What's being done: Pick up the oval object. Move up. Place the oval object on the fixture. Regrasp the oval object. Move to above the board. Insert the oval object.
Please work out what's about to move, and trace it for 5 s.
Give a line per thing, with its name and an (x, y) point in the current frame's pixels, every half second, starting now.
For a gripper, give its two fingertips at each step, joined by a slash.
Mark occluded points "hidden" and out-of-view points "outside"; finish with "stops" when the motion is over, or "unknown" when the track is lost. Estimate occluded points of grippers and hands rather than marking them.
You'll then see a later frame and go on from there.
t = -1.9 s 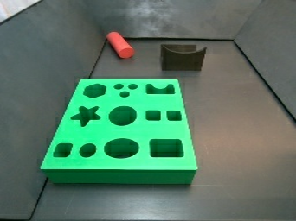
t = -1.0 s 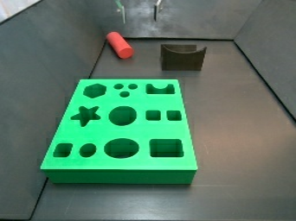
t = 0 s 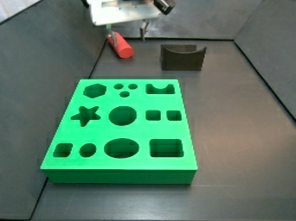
red oval peg: (120, 45) (120, 45) (122, 45) (122, 44) (122, 41) (121, 30) (120, 19) (120, 3) (127, 2) (141, 12) (155, 19)
gripper: (142, 41)/(118, 46) (139, 49)/(117, 55) (133, 52)/(123, 55) (132, 51)/(123, 54) (133, 51)/(124, 53) (133, 38)/(123, 40) (134, 26)/(123, 29) (133, 9)/(121, 11) (136, 6)/(123, 8) (151, 22)/(138, 23) (164, 29)/(150, 31)

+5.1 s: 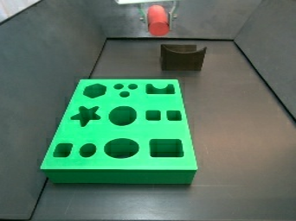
red oval peg: (158, 20) (174, 11) (186, 8) (185, 18) (184, 27) (183, 37) (182, 46) stops
gripper: (167, 30)/(153, 31) (185, 18)/(171, 20) (199, 11)/(184, 12) (199, 10)/(183, 10) (199, 11)/(183, 10) (195, 35)/(180, 34) (194, 45)/(180, 45) (200, 46)/(174, 45) (208, 28)/(175, 27) (211, 4)/(176, 3) (194, 5)/(158, 2)

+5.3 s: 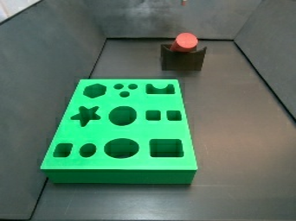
gripper: (183, 4)/(147, 2) (162, 28)/(129, 24) (157, 50)/(131, 41) (154, 53)/(135, 39) (151, 54)/(142, 35) (148, 55)/(146, 32) (152, 54)/(153, 31) (164, 54)/(163, 31) (173, 55)/(172, 31) (180, 55)/(178, 32) (185, 55)/(184, 32)

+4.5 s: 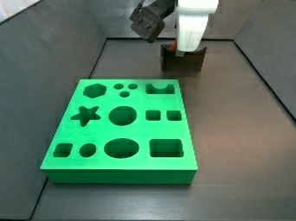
red oval peg: (182, 48) (182, 48) (185, 41) (192, 23) (197, 10) (199, 5) (196, 0) (172, 0) (148, 0) (136, 0) (139, 0)
gripper: (180, 55)/(178, 32) (185, 55)/(184, 32) (188, 39)/(187, 28) (198, 19)/(196, 9) outside outside outside outside outside outside outside

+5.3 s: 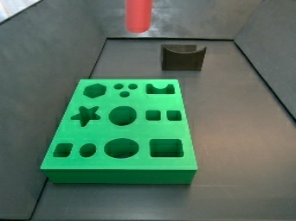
red oval peg: (139, 0) (143, 1) (132, 0) (119, 0) (117, 4) (116, 24) (114, 44) (122, 51) (126, 59) (121, 68) (115, 78)
gripper: outside outside outside outside outside outside (108, 18)/(116, 7) (113, 29)/(121, 18) (131, 38)/(133, 27) (117, 60)/(119, 47) (114, 68)/(116, 54)

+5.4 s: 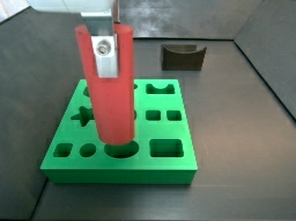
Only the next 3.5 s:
red oval peg: (110, 85) (114, 95) (113, 100) (117, 103) (119, 107) (116, 111) (106, 117) (104, 120)
gripper: (113, 74)/(115, 60) (116, 84)/(118, 70) (115, 91)/(116, 76) (119, 91)/(120, 77) (123, 96)/(123, 82) (118, 100)/(119, 86) (99, 114)/(102, 97) (97, 117)/(100, 98)

